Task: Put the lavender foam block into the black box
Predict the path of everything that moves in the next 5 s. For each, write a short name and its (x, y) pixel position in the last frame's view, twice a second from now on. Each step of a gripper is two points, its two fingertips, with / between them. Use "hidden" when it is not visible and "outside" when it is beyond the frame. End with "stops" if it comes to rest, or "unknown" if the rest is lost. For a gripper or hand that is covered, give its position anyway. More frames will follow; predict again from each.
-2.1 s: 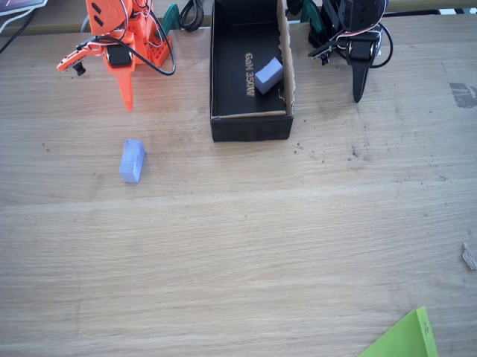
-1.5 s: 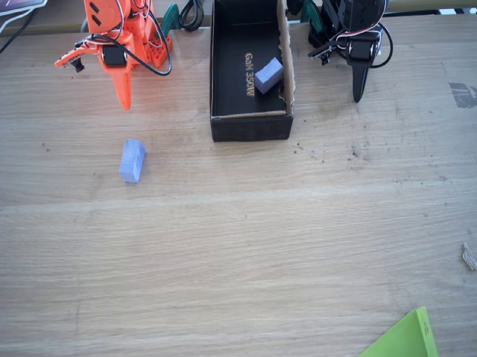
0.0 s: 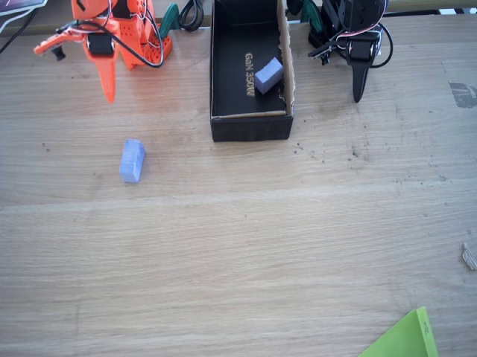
left gripper: (113, 100)/(111, 103) (102, 100)/(100, 102) (97, 101)/(95, 103) (101, 106)/(99, 109) (109, 117)/(107, 119) (122, 124)/(121, 127) (127, 125)/(127, 128) (125, 120)/(127, 122) (119, 114)/(123, 115) (117, 110)/(122, 109) (120, 108)/(125, 107)

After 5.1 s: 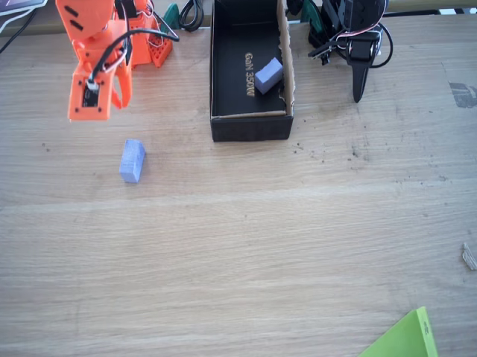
left gripper: (120, 108)/(125, 106) (128, 104)/(133, 103) (125, 114)/(130, 112) (122, 119)/(134, 118) (119, 121)/(142, 122) (116, 123)/(151, 125) (115, 127)/(155, 131) (116, 136)/(155, 141) (120, 149)/(156, 156) (118, 159)/(149, 169) (118, 166)/(147, 176)

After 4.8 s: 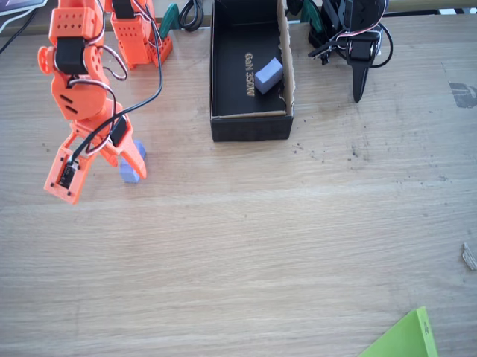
lavender foam block: (132, 161) (132, 161) (132, 161) (129, 158) (118, 126) (127, 72) (194, 51) (213, 44) (226, 48) (231, 68) (236, 87)
left gripper: (116, 166)/(145, 178) (120, 166)/(153, 173) (120, 166)/(158, 171) (119, 163)/(138, 166) (107, 130)/(124, 135) (114, 74)/(135, 82) (189, 64)/(204, 52) (211, 56)/(224, 40) (218, 54)/(230, 37) (204, 59)/(215, 47) (189, 65)/(200, 57)

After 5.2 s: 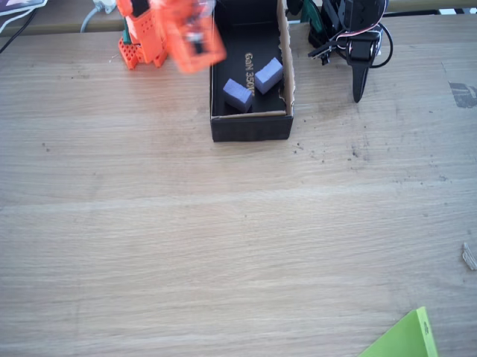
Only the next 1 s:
left gripper: (183, 67)/(194, 61) (159, 86)/(164, 84) (134, 105)/(135, 107)

